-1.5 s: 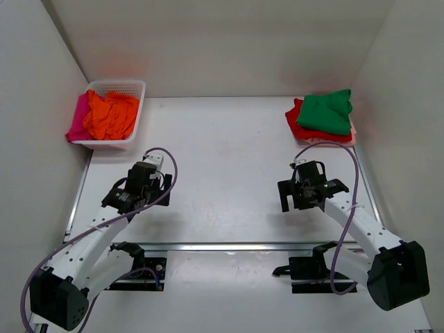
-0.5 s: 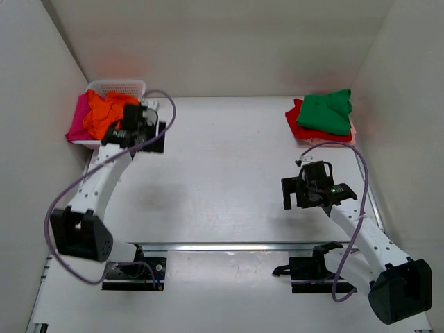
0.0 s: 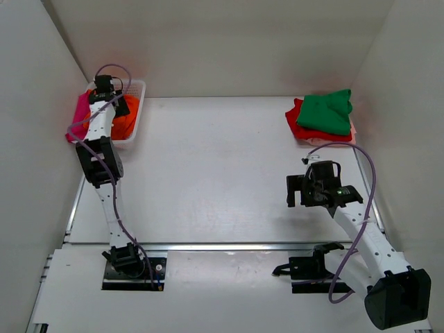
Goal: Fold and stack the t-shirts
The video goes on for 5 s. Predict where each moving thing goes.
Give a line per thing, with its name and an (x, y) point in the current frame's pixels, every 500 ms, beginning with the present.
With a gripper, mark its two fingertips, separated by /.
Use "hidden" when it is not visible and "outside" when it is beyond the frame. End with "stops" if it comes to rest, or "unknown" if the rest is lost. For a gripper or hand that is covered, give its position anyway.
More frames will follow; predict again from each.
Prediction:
orange t-shirt: (112, 116) (130, 105) (148, 95) (170, 96) (214, 191) (212, 201) (211, 200) (211, 200) (211, 199) (212, 175) (212, 138)
robot's left gripper: (108, 120)/(124, 115) (114, 124)/(114, 124) (118, 76)/(118, 76) (126, 72)/(126, 72) (182, 177)/(182, 177) (153, 162)/(160, 159) (165, 178)/(180, 174) (178, 212)/(190, 209) (184, 210)/(184, 210) (160, 139)/(160, 139) (115, 75)/(115, 75)
robot's right gripper: (288, 200)/(314, 198) (291, 199)/(317, 199) (291, 199)/(317, 199) (293, 197)/(320, 197) (287, 199)/(313, 197) (261, 209)/(277, 205) (257, 221)/(268, 220) (260, 221)/(272, 221) (260, 220)/(266, 220) (280, 175)/(281, 175) (339, 109)/(341, 109)

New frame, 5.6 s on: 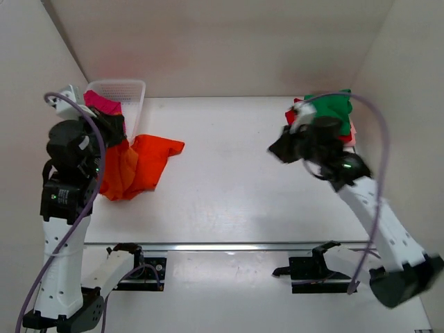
orange t-shirt: (135, 166) (133, 167) (130, 169) (130, 169) (156, 168) (188, 169) (220, 182) (221, 182) (212, 165) (196, 144) (191, 167)
robot's left gripper: (122, 112)/(122, 112) (124, 135)/(124, 135) (88, 139)/(88, 139) (90, 143)/(90, 143) (92, 145)/(92, 145) (115, 150)/(115, 150) (139, 166)/(139, 166) (141, 166)/(141, 166) (139, 164)/(139, 164) (91, 82)/(91, 82) (33, 103)/(33, 103)
robot's right gripper: (269, 148)/(270, 147) (187, 181)/(194, 179) (147, 165)/(151, 164) (147, 173)/(152, 173) (154, 173)/(160, 173) (219, 180)/(227, 178) (240, 182)/(251, 180) (241, 183)/(253, 182) (247, 182)/(248, 181) (295, 101)/(297, 100) (338, 114)/(340, 112)

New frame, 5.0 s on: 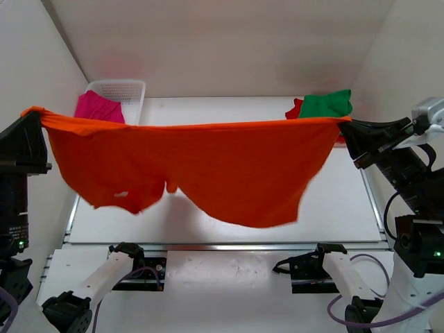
orange t-shirt: (191, 166) (201, 177) (211, 177) (214, 160) (214, 160) (214, 160) (214, 160) (214, 160) (216, 161) (221, 160) (220, 157)
robot's left gripper: (33, 104)/(33, 104) (114, 81)/(114, 81) (171, 92)/(177, 90) (149, 113)/(169, 107) (166, 208)/(180, 206) (171, 219)/(181, 216) (171, 234)/(182, 231) (181, 231)/(181, 231) (176, 226)/(176, 226) (170, 202)/(170, 202) (174, 161)/(174, 161)
robot's right gripper: (338, 114)/(341, 113) (308, 108)/(310, 108) (275, 113)/(278, 112) (289, 123)/(306, 124) (285, 174)/(302, 176) (287, 181)/(304, 184) (289, 179)/(306, 183) (290, 181)/(306, 186) (293, 191)/(295, 191) (301, 199)/(302, 200) (298, 175)/(299, 176)

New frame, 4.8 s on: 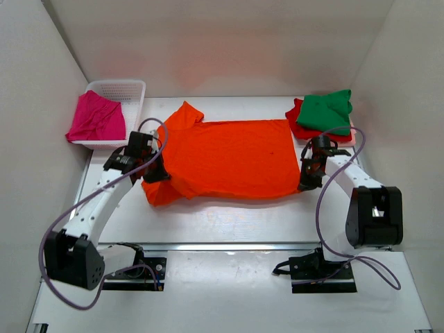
robot's left gripper: (169, 177)/(169, 177) (173, 158)/(173, 158) (169, 153)/(169, 153) (160, 145)/(171, 140) (157, 165)/(172, 160) (152, 182)/(164, 179) (157, 175)/(157, 175) (152, 155)/(156, 154) (144, 167)/(163, 164) (160, 183)/(178, 180) (163, 195)/(176, 192)
robot's right gripper: (299, 189)/(301, 190) (295, 169)/(297, 170) (293, 164)/(295, 165) (292, 159)/(299, 161) (295, 162)/(309, 165) (289, 170)/(303, 172) (287, 168)/(302, 171) (282, 170)/(297, 172) (274, 171)/(288, 173) (268, 169)/(281, 170) (271, 180)/(285, 182)

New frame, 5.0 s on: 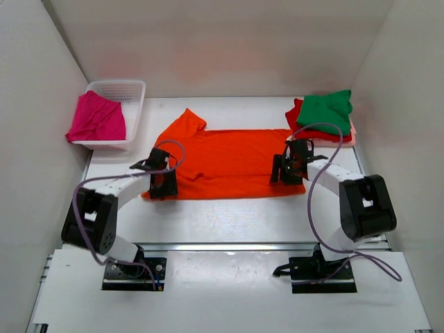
orange t-shirt: (222, 163) (224, 181) (224, 181) (224, 181) (224, 181) (224, 181) (224, 181) (224, 182) (225, 184) (225, 189) (225, 193)
robot's left gripper: (163, 197)/(176, 195) (160, 216)/(173, 214) (167, 145)/(181, 141) (172, 125)/(186, 121) (188, 125)/(202, 124) (194, 129)/(194, 129) (194, 133)/(194, 133) (185, 140)/(185, 140) (176, 153)/(176, 153) (169, 167)/(169, 167) (165, 185)/(165, 185)
robot's right gripper: (271, 182)/(285, 183) (276, 209)/(292, 211) (289, 166)/(304, 170) (292, 157)/(306, 162) (293, 157)/(306, 163) (292, 153)/(305, 159) (297, 150)/(301, 151) (294, 147)/(296, 147) (297, 150)/(298, 150) (299, 156)/(301, 156) (300, 168)/(301, 169)

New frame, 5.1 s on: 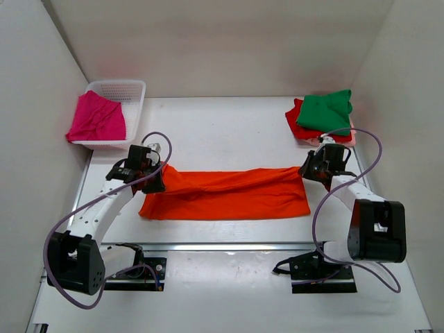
orange t-shirt: (225, 194) (225, 195) (225, 195) (226, 194) (231, 185) (232, 172) (225, 171) stops
robot's left gripper: (165, 188)/(165, 188) (165, 191)/(165, 191) (156, 193)/(164, 191) (171, 192)/(180, 189) (187, 173)/(192, 171) (208, 130)/(213, 129) (207, 117)/(214, 113) (199, 187)/(206, 187) (189, 231)/(201, 227) (207, 232)/(216, 230) (207, 233)/(207, 233)
robot's right gripper: (300, 170)/(301, 170) (302, 176)/(303, 176) (303, 181)/(310, 183) (290, 174)/(292, 175) (274, 198)/(275, 199) (241, 221)/(243, 221) (223, 210)/(227, 209) (246, 198)/(258, 197) (255, 228)/(266, 228) (249, 225)/(259, 226) (254, 230)/(256, 230)

